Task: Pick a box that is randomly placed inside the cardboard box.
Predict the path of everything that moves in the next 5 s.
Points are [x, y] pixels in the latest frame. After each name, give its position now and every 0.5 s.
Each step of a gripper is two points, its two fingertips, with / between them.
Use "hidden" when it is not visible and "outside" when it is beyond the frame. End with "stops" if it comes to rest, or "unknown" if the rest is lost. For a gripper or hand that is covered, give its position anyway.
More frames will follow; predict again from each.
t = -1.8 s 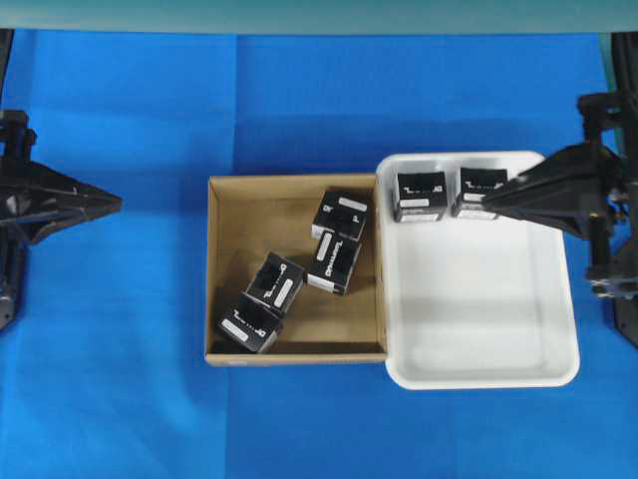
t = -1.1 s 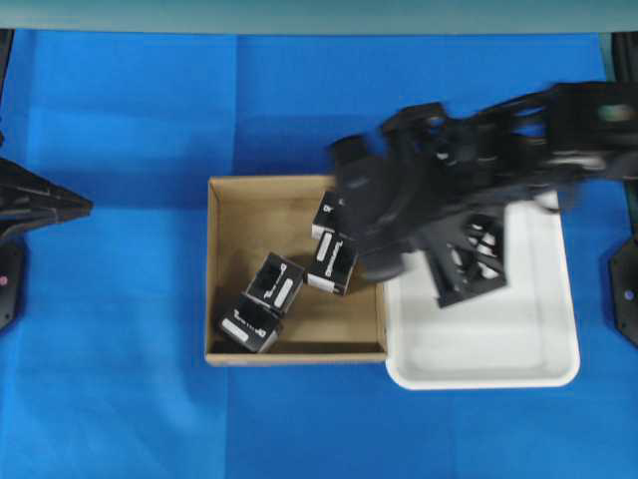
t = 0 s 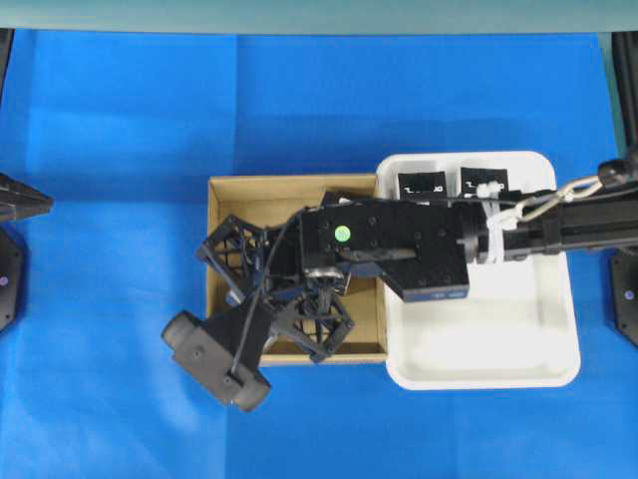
small black box with white label: [249, 323] [249, 323] [249, 323] [248, 323] [247, 323] [246, 323] [242, 310] [269, 274] [324, 215] [387, 188] [447, 211]
robot's right gripper: [251, 310]/[249, 308] [265, 326]/[240, 305] [274, 349]/[220, 303] [281, 332]/[229, 288] [282, 341]/[232, 298] [271, 343]/[227, 306] [272, 335]/[230, 296] [271, 284]/[238, 226] [344, 230]/[321, 156] [410, 219]/[402, 144] [464, 243]/[461, 178]

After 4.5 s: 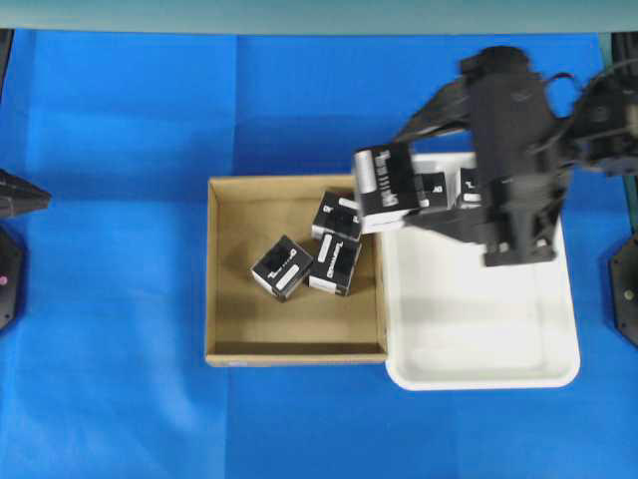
small black box with white label: [386, 188] [446, 210] [441, 234] [428, 250] [417, 248] [411, 242] [422, 250] stops
robot's left gripper: [45, 195]/[45, 195] [45, 195]/[45, 195] [49, 194]/[49, 194] [50, 194]/[50, 194] [64, 198]/[63, 198] [69, 200]/[69, 200] stops
robot's right gripper: [409, 219]/[401, 144] [464, 243]/[460, 178] [460, 265]/[460, 208] [434, 276]/[435, 224] [428, 270]/[431, 219] [421, 267]/[424, 217] [414, 274]/[419, 209] [400, 239]/[410, 166] [450, 223]/[456, 137] [509, 221]/[508, 126] [507, 225]/[505, 130]

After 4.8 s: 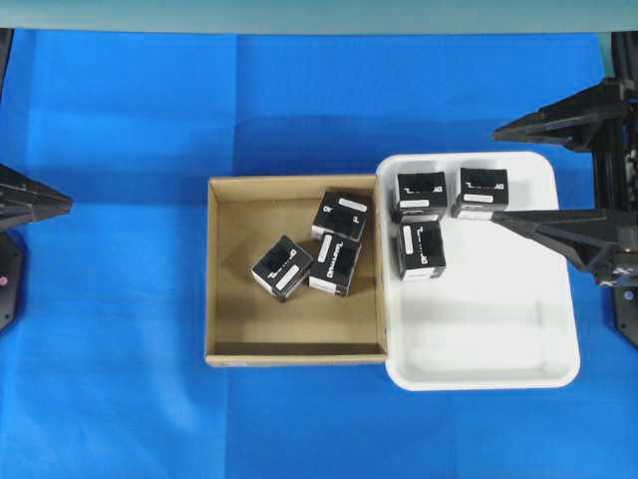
robot's left gripper: [68, 201]/[68, 201] [67, 199]/[67, 199] [76, 207]/[76, 207] [86, 232]/[86, 232] [83, 232]/[83, 232] [81, 222]/[81, 222] [80, 220]/[80, 220] [78, 220]/[78, 220] [81, 223]/[81, 223] [86, 224]/[86, 224] [87, 224]/[87, 224]
robot's right gripper: [507, 225]/[505, 130] [505, 226]/[504, 132] [497, 242]/[495, 157] [497, 247]/[496, 167] [496, 250]/[495, 172] [498, 265]/[494, 187] [520, 274]/[513, 194] [532, 272]/[523, 191] [535, 271]/[526, 191] [537, 285]/[526, 205] [536, 288]/[525, 209]

